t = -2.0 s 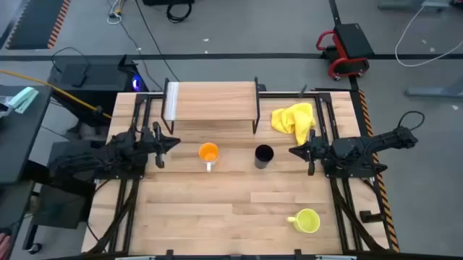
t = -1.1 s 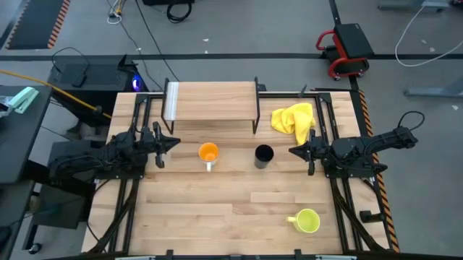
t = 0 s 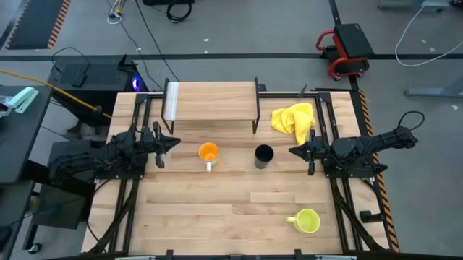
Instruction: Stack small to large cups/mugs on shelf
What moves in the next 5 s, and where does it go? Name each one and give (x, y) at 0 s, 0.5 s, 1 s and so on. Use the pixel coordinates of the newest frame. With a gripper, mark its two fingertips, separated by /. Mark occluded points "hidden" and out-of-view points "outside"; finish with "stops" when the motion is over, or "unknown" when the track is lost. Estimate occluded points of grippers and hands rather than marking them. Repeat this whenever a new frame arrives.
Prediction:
robot's left gripper: (180, 140)/(180, 141) (180, 139)/(180, 141) (180, 140)/(180, 141) (180, 139)/(180, 140) (178, 133)/(178, 134) (163, 124)/(162, 125) (166, 127)/(165, 128) (169, 130)/(168, 131) (171, 132)/(170, 132) (175, 138)/(174, 139) (177, 142)/(176, 143)
robot's right gripper: (288, 150)/(288, 149) (288, 150)/(288, 149) (288, 150)/(288, 149) (289, 147)/(289, 146) (296, 137)/(296, 136) (331, 118)/(329, 118) (306, 145)/(306, 145) (317, 186)/(318, 185) (319, 218)/(322, 217) (313, 215)/(316, 214) (324, 215)/(327, 214)

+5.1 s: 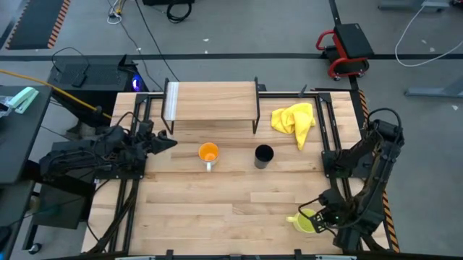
yellow-green mug: (306, 221) (306, 221) (306, 221) (307, 221) (307, 220) (307, 220) (307, 220) (307, 220) (297, 213) (284, 204) (273, 193)
robot's right gripper: (323, 215)/(326, 214) (321, 216)/(323, 215) (316, 216)/(318, 215) (313, 219)/(315, 218) (327, 220)/(328, 220) (305, 218)/(305, 218) (327, 225)/(327, 225) (326, 228)/(326, 228) (314, 223)/(314, 223) (296, 215)/(296, 215) (280, 206)/(280, 206)

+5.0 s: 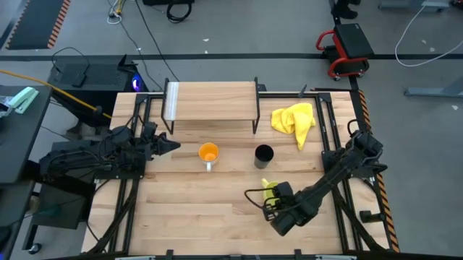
yellow-green mug: (273, 193) (274, 192) (267, 198) (260, 205) (255, 209) (255, 209) (254, 209) (252, 207) (245, 201) (241, 199) (236, 198)
robot's left gripper: (181, 145)/(180, 145) (181, 145)/(181, 146) (181, 146)/(181, 146) (181, 146)/(181, 147) (181, 149)/(181, 150) (178, 165)/(178, 166) (185, 179)/(185, 180) (196, 182)/(196, 183) (210, 187)/(210, 189) stops
robot's right gripper: (280, 206)/(280, 206) (294, 190)/(294, 190) (285, 184)/(285, 184) (276, 189)/(276, 189) (265, 188)/(265, 188) (286, 214)/(286, 214) (271, 226)/(271, 226) (261, 215)/(261, 215) (259, 203)/(259, 203) (259, 204)/(259, 204) (249, 195)/(249, 195)

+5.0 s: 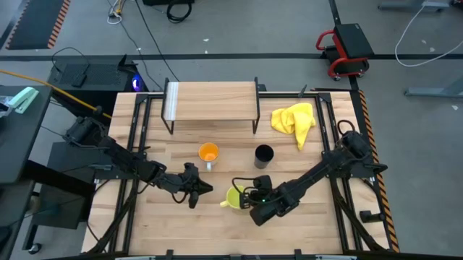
robot's left gripper: (213, 188)/(213, 190) (210, 196)/(210, 198) stops
robot's right gripper: (249, 195)/(249, 195) (240, 189)/(241, 189) (246, 194)/(246, 194) (262, 206)/(262, 206) (262, 193)/(262, 193) (258, 197)/(258, 197) (258, 195)/(259, 194) (260, 197)/(262, 197) (250, 196)/(253, 194) (241, 191)/(244, 189) (239, 192)/(242, 190)

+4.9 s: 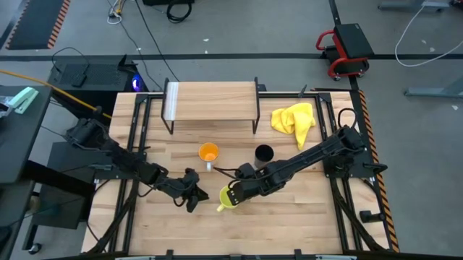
yellow-green mug: (230, 197) (230, 197) (230, 198) (232, 196) (236, 176) (239, 136) (244, 95) (243, 86) (243, 91) (243, 97) (242, 97)
robot's right gripper: (239, 192)/(242, 190) (239, 195)/(242, 193) (239, 195)/(241, 194) (239, 191)/(239, 191) (245, 169)/(245, 169) (244, 126)/(244, 126) (253, 87)/(253, 86) (253, 77)/(253, 77) (247, 83)/(248, 83) (247, 89)/(247, 89) (247, 89)/(247, 88)

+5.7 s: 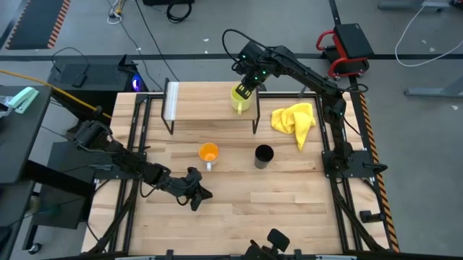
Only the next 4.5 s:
robot's left gripper: (212, 195)/(213, 197) (212, 195)/(213, 197) (212, 195)/(212, 196) (212, 195)/(212, 196) (212, 194)/(212, 196) (212, 194)/(212, 195) (212, 194)/(212, 195) (212, 194)/(212, 195) (213, 195)/(214, 196) (214, 176)/(214, 176)
robot's right gripper: (244, 87)/(246, 85) (246, 76)/(249, 73) (259, 86)/(260, 86) (261, 97)/(262, 97) (256, 101)/(256, 101) (254, 98)/(254, 98) (252, 97)/(252, 97) (252, 95)/(252, 95) (258, 104)/(259, 104) (267, 127)/(268, 126)

